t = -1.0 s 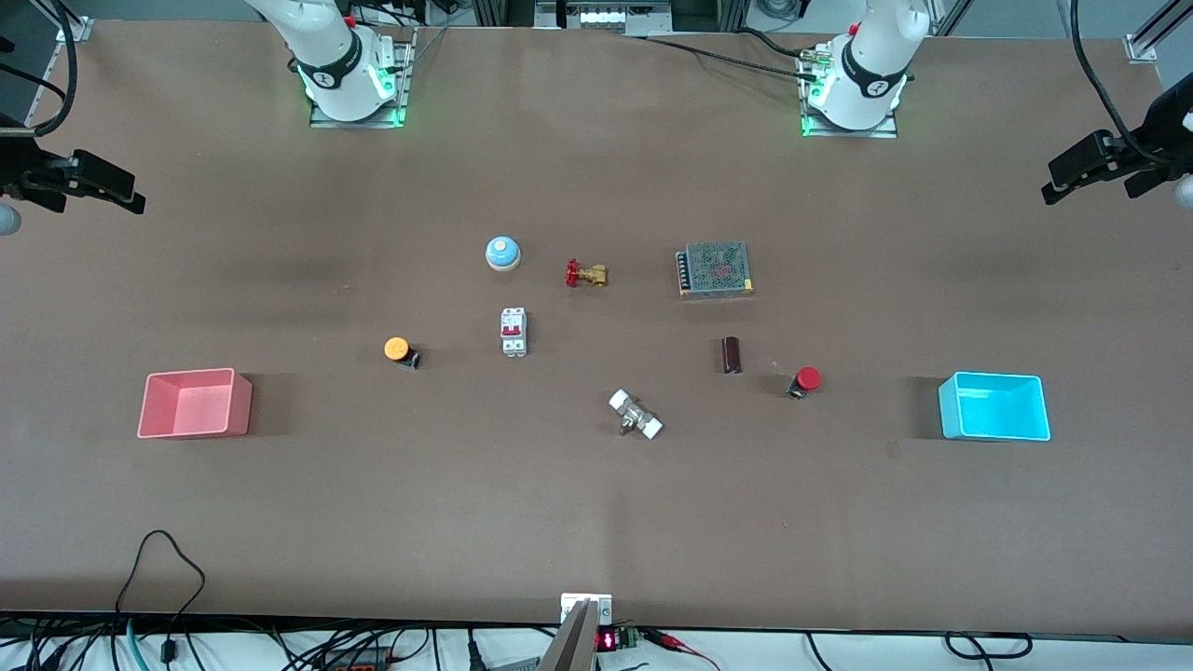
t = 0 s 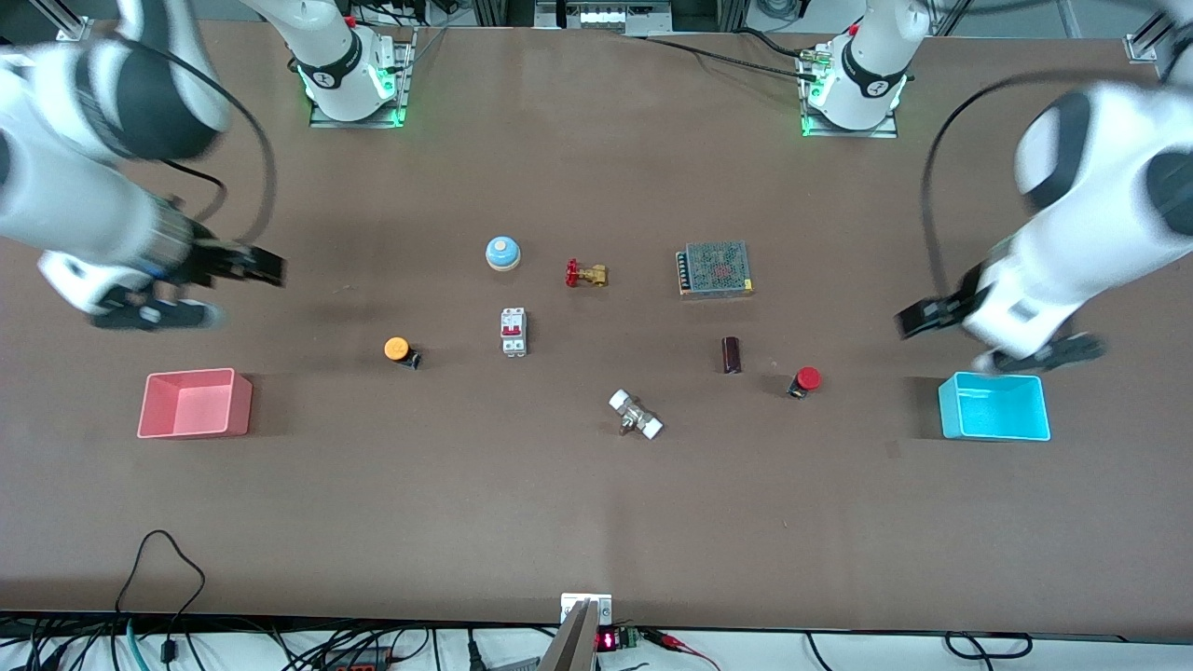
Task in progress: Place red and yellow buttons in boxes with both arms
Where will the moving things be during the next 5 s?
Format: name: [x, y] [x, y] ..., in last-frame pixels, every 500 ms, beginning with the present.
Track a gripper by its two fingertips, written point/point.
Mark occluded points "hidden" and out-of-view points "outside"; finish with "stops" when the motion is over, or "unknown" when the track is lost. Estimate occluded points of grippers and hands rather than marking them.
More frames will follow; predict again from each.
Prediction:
yellow push button: [401, 352] [401, 352] [401, 352] [401, 352] [401, 352] [401, 352] [401, 352] [394, 360] [285, 379] [181, 390] [185, 394]
red push button: [803, 382] [803, 382] [803, 382] [803, 382] [803, 382] [803, 382] hidden hidden [1003, 385] [1003, 397] [1002, 402]
robot's left gripper: [900, 334]/[961, 323] [816, 366]/[868, 356] [783, 369]/[834, 372] [785, 382]/[834, 391] [783, 384]/[832, 393] [779, 382]/[826, 392] [790, 387]/[809, 391] [869, 396]/[891, 398] [989, 391]/[1011, 390] [985, 404]/[1005, 403] [978, 415]/[998, 415]
robot's right gripper: [216, 283]/[279, 281] [330, 326]/[387, 326] [362, 341]/[415, 344] [366, 345]/[417, 350] [370, 347]/[419, 355] [378, 348]/[416, 355] [386, 350]/[410, 354] [385, 360]/[406, 364] [278, 376]/[301, 382] [168, 392]/[191, 394] [172, 402]/[195, 402]

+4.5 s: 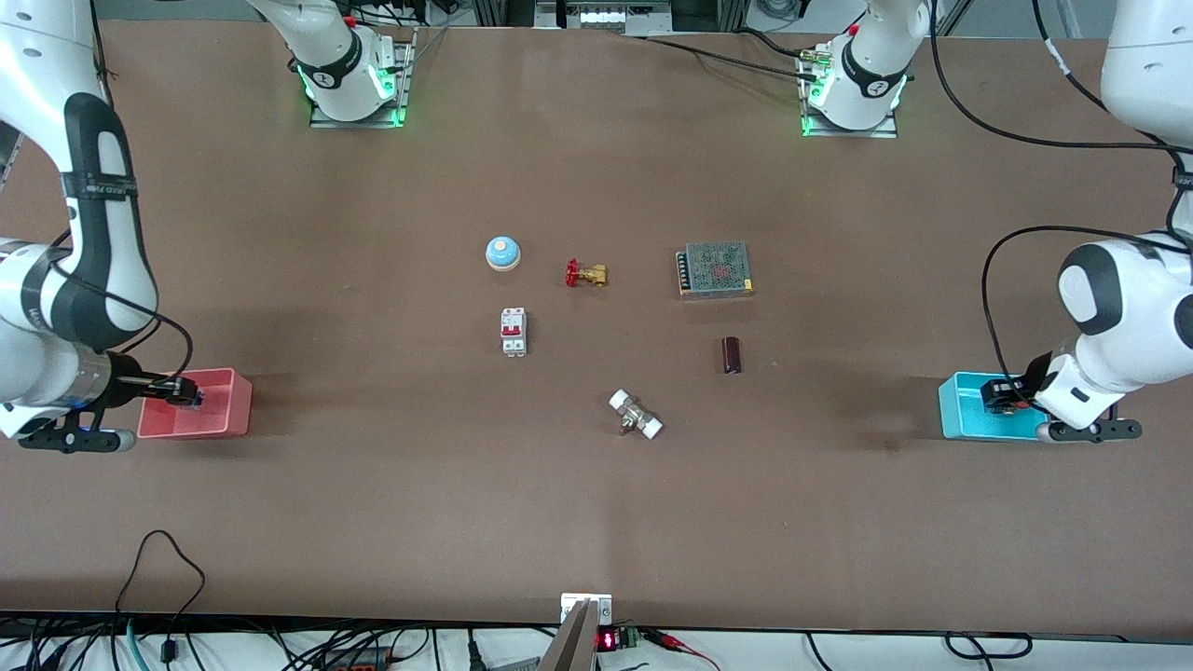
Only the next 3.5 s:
robot's left gripper: [986, 403]/[1007, 402] [978, 415]/[998, 415] [981, 414]/[1004, 415] [979, 417]/[1018, 418] [1010, 415]/[1064, 416] [1035, 399]/[1094, 402] [1017, 336]/[1083, 342] [1019, 275]/[1095, 283]
robot's right gripper: [171, 391]/[195, 393] [171, 402]/[194, 402] [183, 398]/[204, 398] [188, 403]/[209, 403] [167, 407]/[213, 407] [117, 404]/[174, 403] [101, 361]/[163, 355] [85, 309]/[153, 302]

